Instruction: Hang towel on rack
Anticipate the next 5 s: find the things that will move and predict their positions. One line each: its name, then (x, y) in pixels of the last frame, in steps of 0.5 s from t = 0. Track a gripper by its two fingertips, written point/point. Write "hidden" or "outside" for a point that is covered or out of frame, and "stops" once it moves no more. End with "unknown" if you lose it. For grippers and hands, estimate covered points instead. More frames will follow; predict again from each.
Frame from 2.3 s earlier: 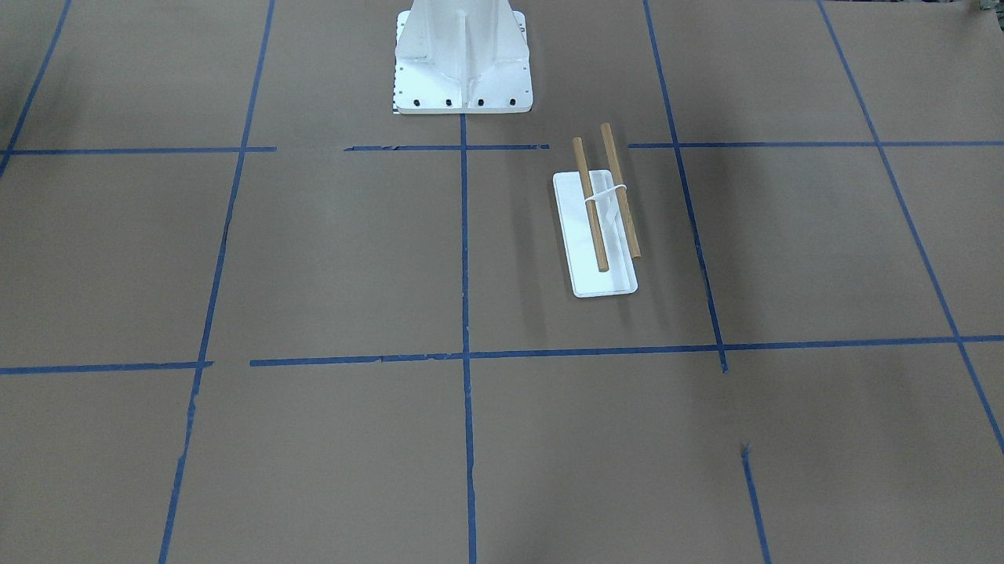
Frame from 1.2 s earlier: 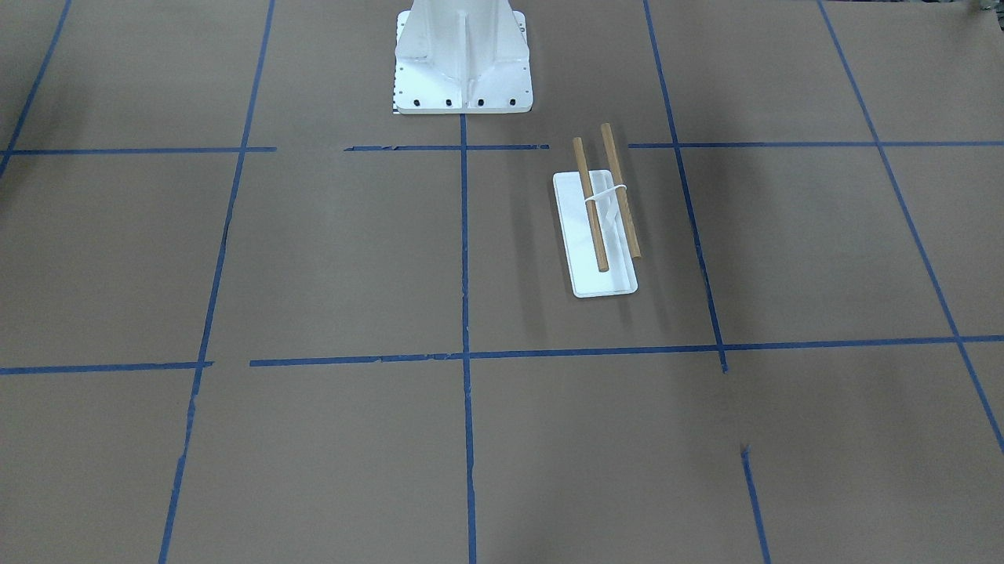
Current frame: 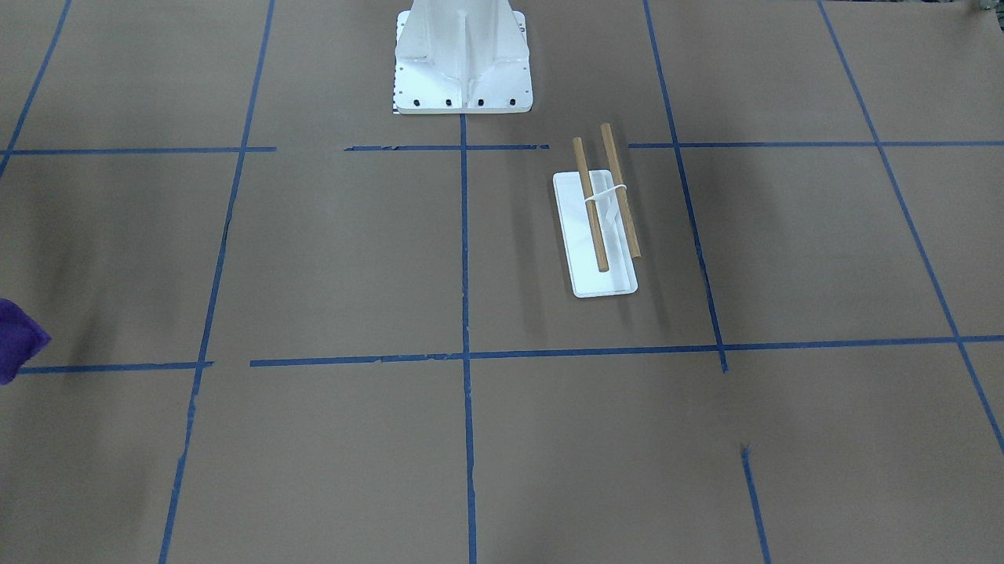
purple towel: (6, 338) (135, 291) (265, 243) (358, 198) (402, 156) (441, 118) (440, 113) (437, 110) stops
robot's left gripper: outside (964, 269)/(903, 246) (782, 267)/(735, 246) (646, 227)/(602, 211) (578, 189)/(538, 180) (520, 165)/(479, 165) (489, 147)/(445, 147) (470, 131)/(424, 129) (461, 124)/(415, 122) (444, 123)/(419, 121) (432, 122)/(431, 122)
robot's right gripper: outside (197, 257)/(190, 262) (298, 187)/(292, 192) (376, 122)/(372, 128) (411, 89)/(408, 95) (421, 68)/(418, 75) stops

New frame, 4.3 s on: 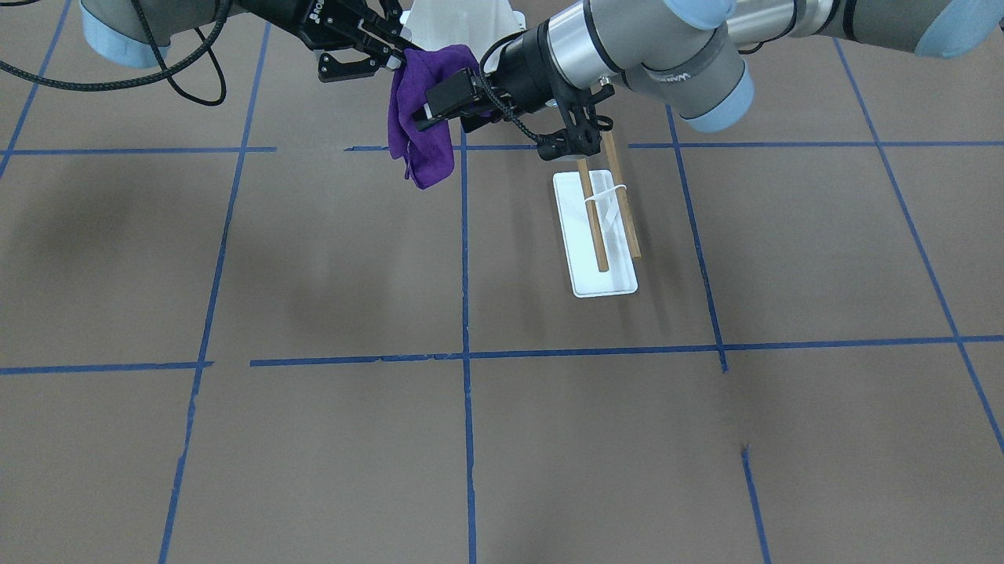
purple towel: (430, 110) (430, 110) (430, 111) (437, 122) (449, 139) (451, 141) (456, 169) (460, 197) (473, 201) (495, 185) (534, 187)
robot's left gripper: (456, 123)/(414, 120) (432, 122)/(429, 121) (433, 122)/(431, 122) (434, 123)/(433, 123) (435, 124)/(434, 124) (431, 111)/(430, 111) (433, 147)/(432, 147) (444, 190)/(443, 190) (471, 187)/(470, 187) (495, 172)/(494, 172) (545, 166)/(545, 166)
robot's right gripper: (425, 60)/(422, 67) (424, 60)/(421, 67) (428, 46)/(415, 75) (419, 10)/(389, 85) (317, 16)/(286, 93) (145, 101)/(87, 168) (25, 214)/outside outside outside outside outside

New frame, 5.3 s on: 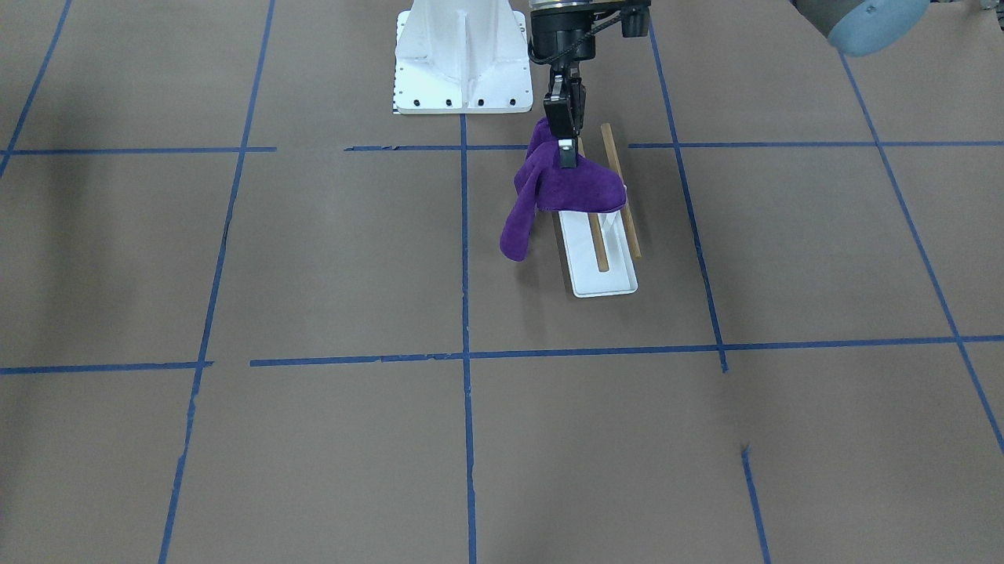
purple towel: (559, 188) (597, 190) (622, 193) (614, 196) (604, 198) (595, 199) stops
robot's left gripper: (581, 169)/(580, 169) (656, 178)/(656, 179) (691, 185)/(691, 186) (691, 178)/(684, 190) (702, 166)/(673, 197) (737, 184)/(691, 213) (807, 209)/(745, 225) (934, 235)/(861, 238) outside/(976, 232) outside outside

